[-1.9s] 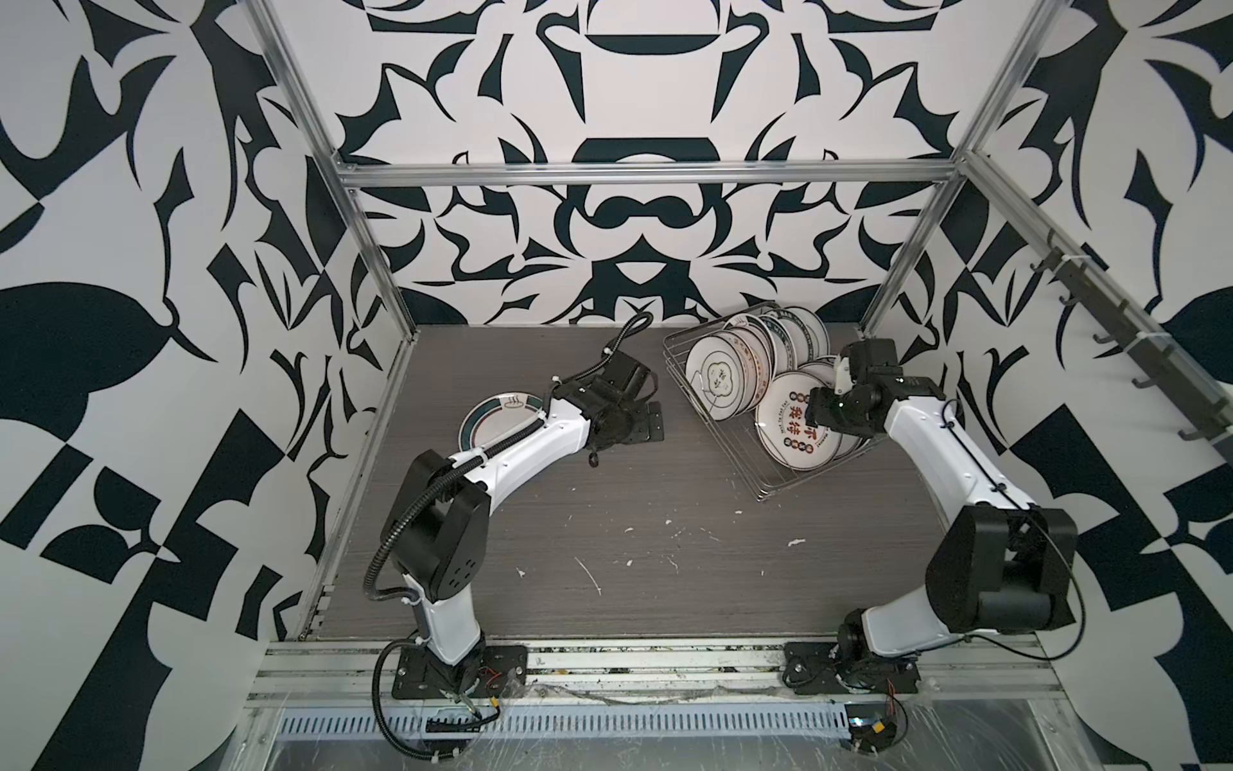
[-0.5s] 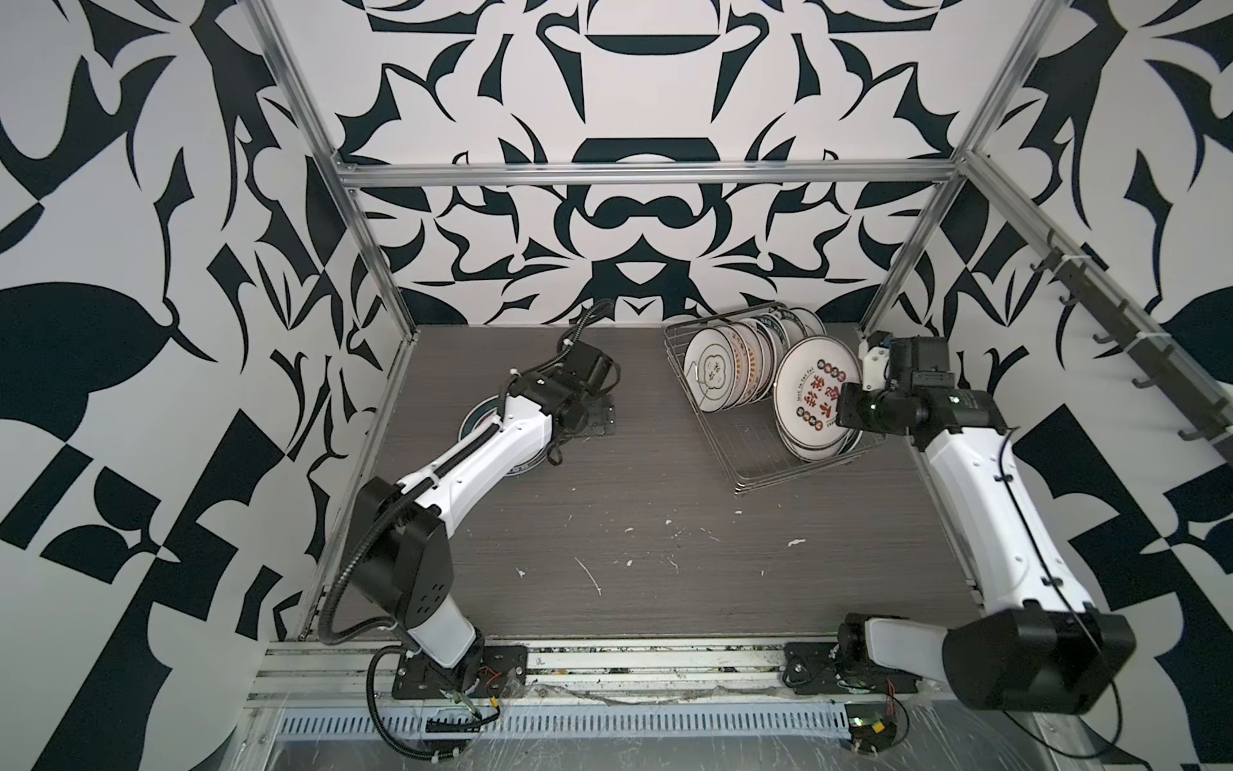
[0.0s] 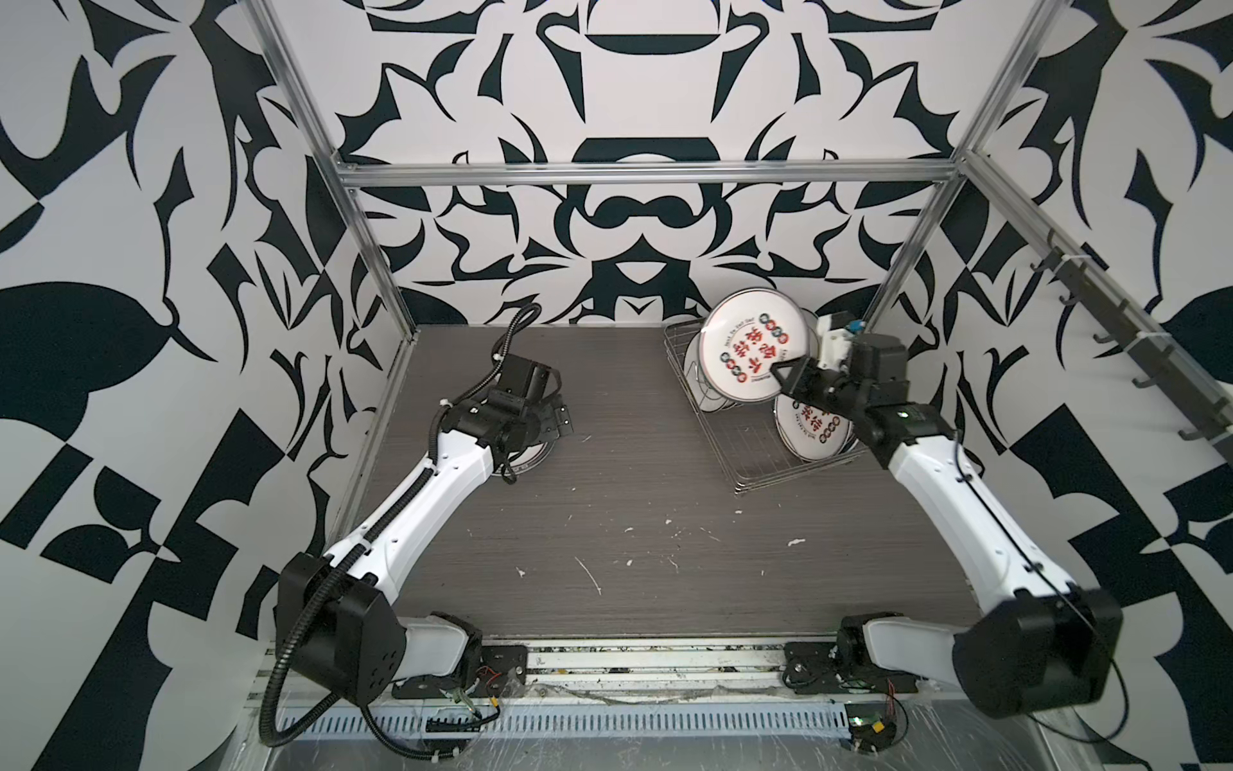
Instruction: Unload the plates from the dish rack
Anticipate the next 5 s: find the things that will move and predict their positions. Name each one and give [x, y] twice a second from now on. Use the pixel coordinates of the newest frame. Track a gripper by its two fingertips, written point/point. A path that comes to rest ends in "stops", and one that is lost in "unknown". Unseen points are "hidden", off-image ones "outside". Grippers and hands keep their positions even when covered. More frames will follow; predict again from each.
white plate with red characters: [753, 345] [620, 370] [550, 374] [535, 371] [519, 365] [485, 356] [471, 398] [466, 436] [473, 443] [480, 438] [493, 435]
robot's left gripper: [508, 432]/[559, 416] [495, 446]/[537, 419] [489, 431]/[519, 400] [507, 408]/[519, 393] [517, 392]/[519, 389] [465, 384]/[467, 380] [444, 440]/[447, 436] [449, 462]/[451, 459] [457, 463]/[459, 460] [463, 463]/[466, 457] [464, 474]/[471, 462]
robot's right gripper: [768, 368]/[771, 369] [627, 389]/[629, 391] [563, 397]/[564, 400] [551, 398]/[552, 400] [548, 386]/[553, 398] [577, 344]/[601, 362] [660, 372]/[706, 376] [685, 410]/[731, 413] [687, 415]/[732, 418] stops

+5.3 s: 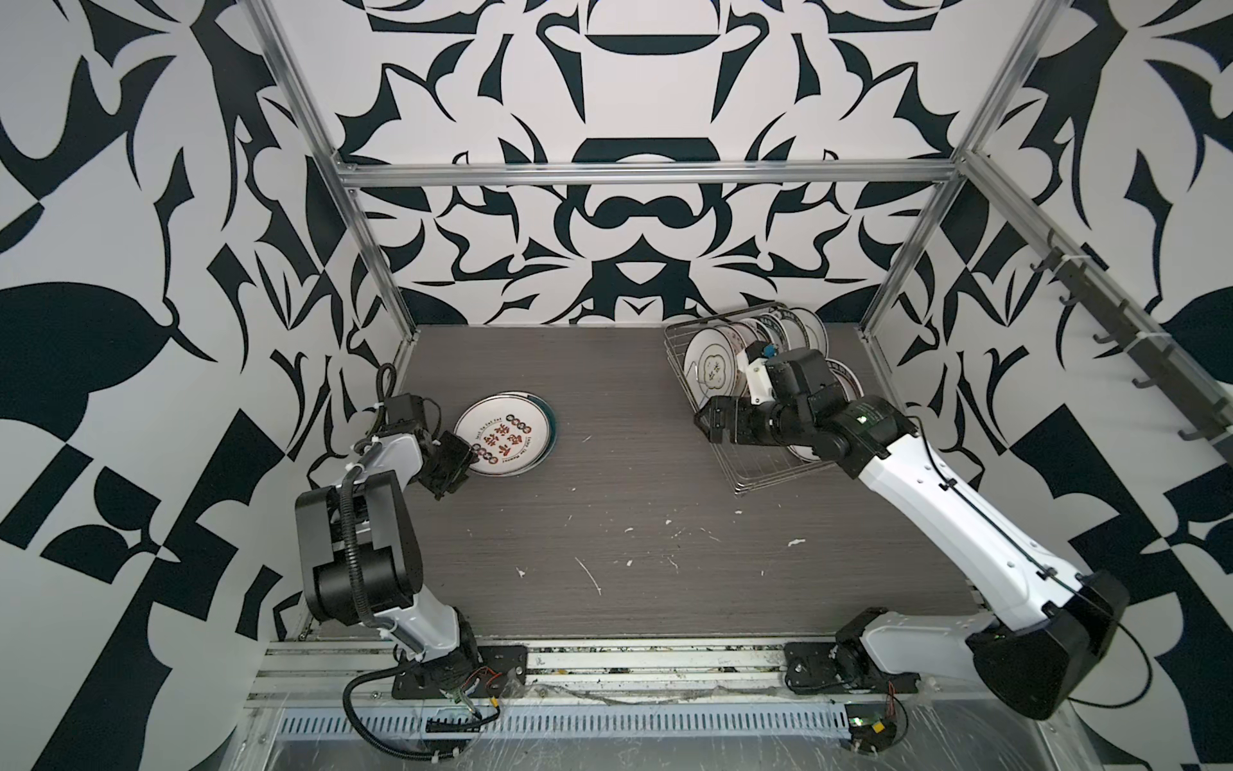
white plate with red characters: [817, 411] [817, 411] [816, 411] [815, 411] [815, 411] [815, 411] [812, 411] [810, 409] [818, 394] [774, 370] [649, 393]
robot's left gripper: [467, 476]/[478, 459] [470, 467]/[486, 445] [453, 460]/[479, 428] [450, 415]/[484, 377] [519, 433]/[554, 404] [526, 439]/[562, 412] [517, 441]/[555, 415] [515, 448]/[556, 424] [495, 444]/[540, 421] [487, 440]/[529, 412] [510, 451]/[545, 423]
robot's right gripper: [695, 419]/[742, 422] [715, 426]/[764, 430] [778, 420]/[833, 430] [814, 412]/[870, 422] [810, 404]/[855, 413] [814, 406]/[847, 412] [817, 412]/[832, 415] [823, 417]/[830, 418] [843, 403]/[849, 404] [773, 391]/[777, 394] [662, 403]/[665, 407]

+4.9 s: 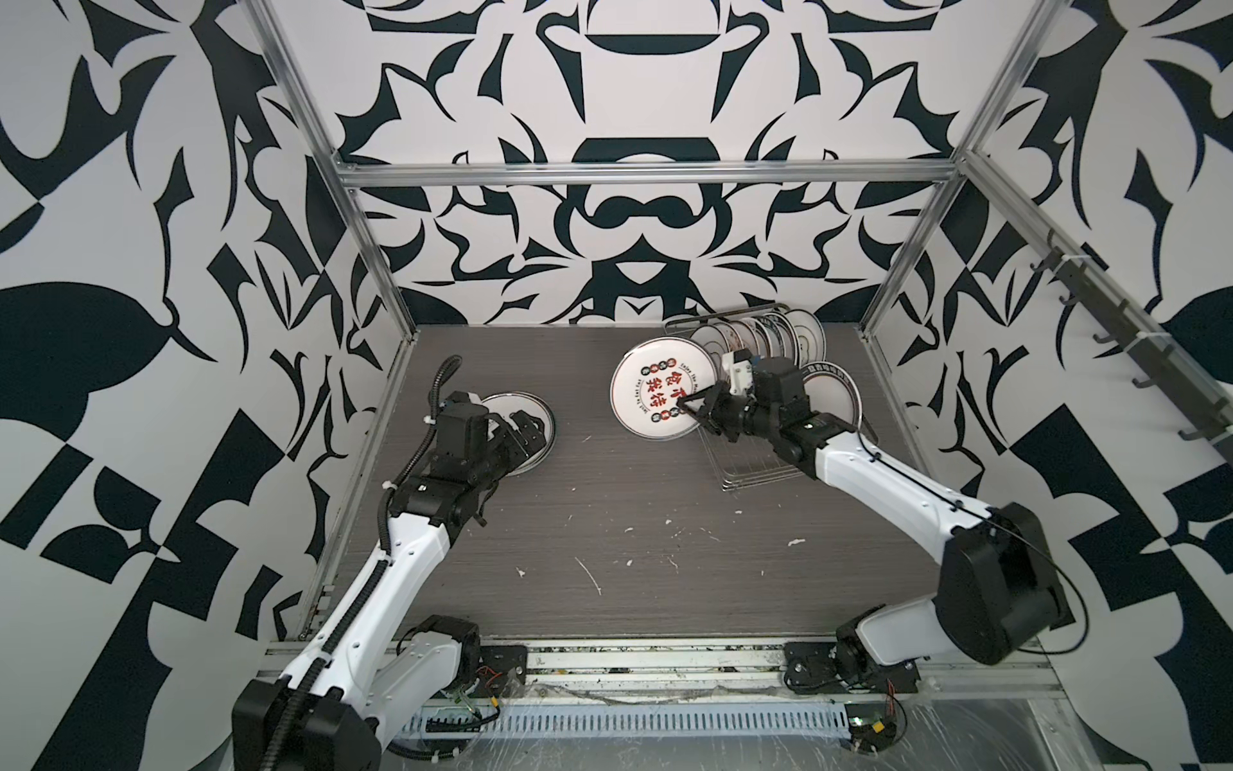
white plate with red characters: [665, 387] [588, 414] [566, 409] [539, 396] [502, 402] [479, 423] [470, 436] [479, 438] [494, 436] [506, 429] [509, 428]
robot's left gripper: [503, 452]/[541, 423] [530, 447]/[561, 418] [545, 422]/[553, 412] [519, 406]/[523, 401] [473, 421]/[476, 416] [448, 442]/[452, 437] [446, 447]/[450, 442] [448, 451]/[452, 445] [451, 461]/[459, 450] [455, 463]/[467, 445] [472, 437]/[491, 412]
robot's right gripper: [678, 402]/[680, 405] [604, 428]/[606, 431] [582, 422]/[583, 426] [564, 402]/[576, 419] [626, 380]/[672, 375] [705, 410]/[759, 396] [714, 421]/[767, 407] [711, 439]/[763, 425] [712, 442]/[762, 427] [718, 444]/[769, 430] [798, 423]/[855, 428]

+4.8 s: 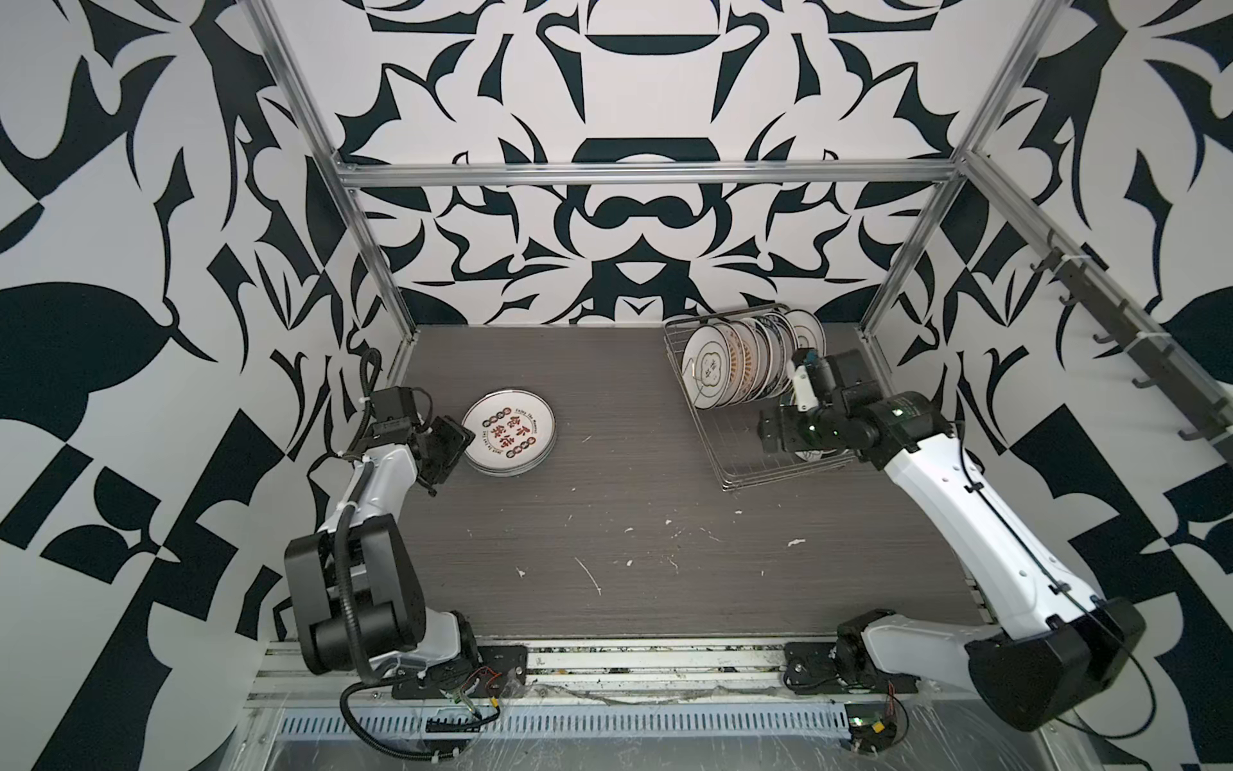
white plate with teal rim: [821, 411] [821, 411] [821, 411] [821, 411] [819, 411] [822, 406] [846, 382] [827, 330] [712, 324] [599, 342] [544, 379]
robot's left gripper: [457, 458]/[474, 434] [499, 416]/[529, 391] [519, 423]/[552, 400] [513, 432]/[547, 407] [502, 441]/[538, 414] [512, 438]/[548, 414] [535, 408]/[570, 388] [545, 389]/[579, 369] [515, 392]/[548, 367] [491, 406]/[521, 379] [490, 408]/[517, 381]
robot's right gripper: [760, 430]/[814, 427] [822, 415]/[878, 426] [819, 412]/[863, 422] [826, 413]/[852, 418] [834, 418]/[845, 420] [841, 418]/[846, 419] [865, 403]/[870, 404] [849, 351]/[853, 353] [718, 337]/[720, 339] [603, 364]/[604, 367] [555, 396]/[556, 400]

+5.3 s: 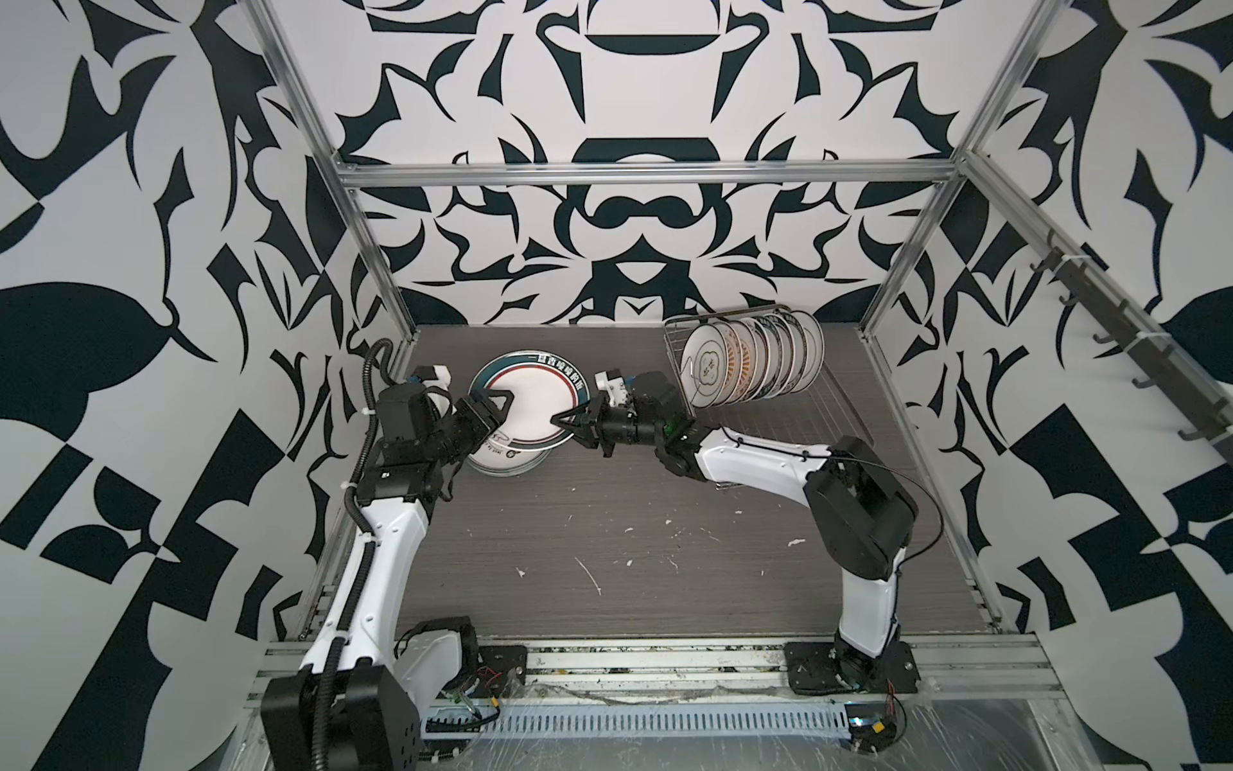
white plate with teal rim: [530, 401] [537, 403] [514, 391] [462, 422] [469, 425] [478, 429] [491, 431] [505, 430] stops
robot's left gripper: [496, 413]/[512, 395] [509, 416]/[512, 413] [481, 404]/[484, 402] [435, 437]/[438, 433] [445, 433]/[447, 430] [456, 448]/[458, 444] [466, 455]/[473, 443] [468, 462]/[481, 442] [460, 461]/[485, 429] [433, 443]/[470, 406] [436, 469]/[470, 428]
robot's right gripper: [552, 420]/[553, 423] [553, 422]/[560, 434] [611, 400]/[642, 410] [704, 428]/[750, 437] [706, 439]/[753, 446] [707, 440]/[754, 446] [709, 445]/[756, 451] [712, 452]/[759, 459] [720, 453]/[769, 458] [723, 383]/[772, 386] [695, 362]/[735, 364]

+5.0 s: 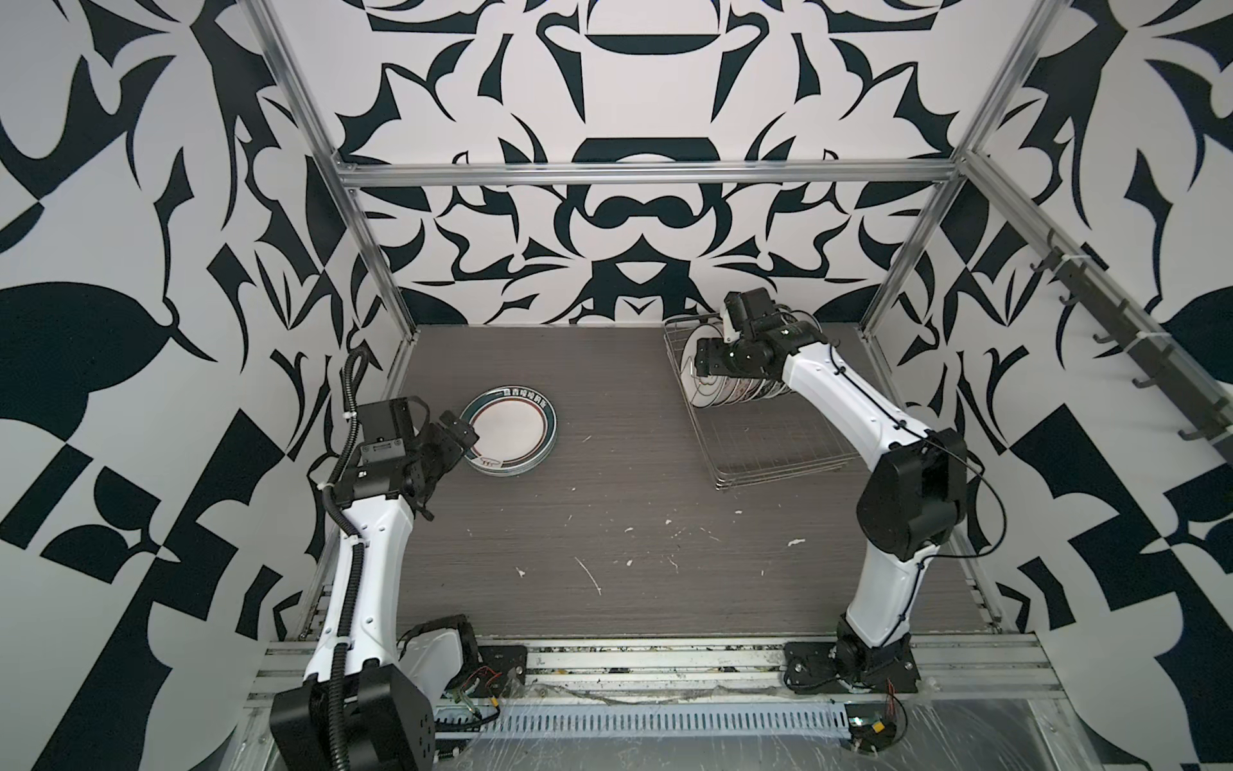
white plate with thin black rings: [703, 364] [702, 364] [700, 363] [709, 345] [732, 303] [665, 403] [603, 424] [580, 431] [570, 430] [565, 439] [566, 453]
robot's left gripper: [436, 469]/[470, 428] [444, 473]/[474, 431] [450, 481]/[479, 439] [449, 481]/[479, 440] [468, 472]/[495, 433] [513, 450]/[540, 418] [538, 452]/[559, 425] [550, 444]/[556, 434] [546, 436]/[548, 433] [535, 440]/[537, 437] [549, 459]/[551, 457]
robot's right gripper: [695, 362]/[735, 364] [696, 365]/[719, 364] [706, 362]/[710, 361] [712, 350]/[717, 349] [743, 307]/[749, 308] [678, 406]/[681, 409] [613, 429]/[616, 432] [589, 436]/[592, 439] [577, 435]/[586, 447] [579, 402]/[612, 413] [651, 381]/[699, 384]

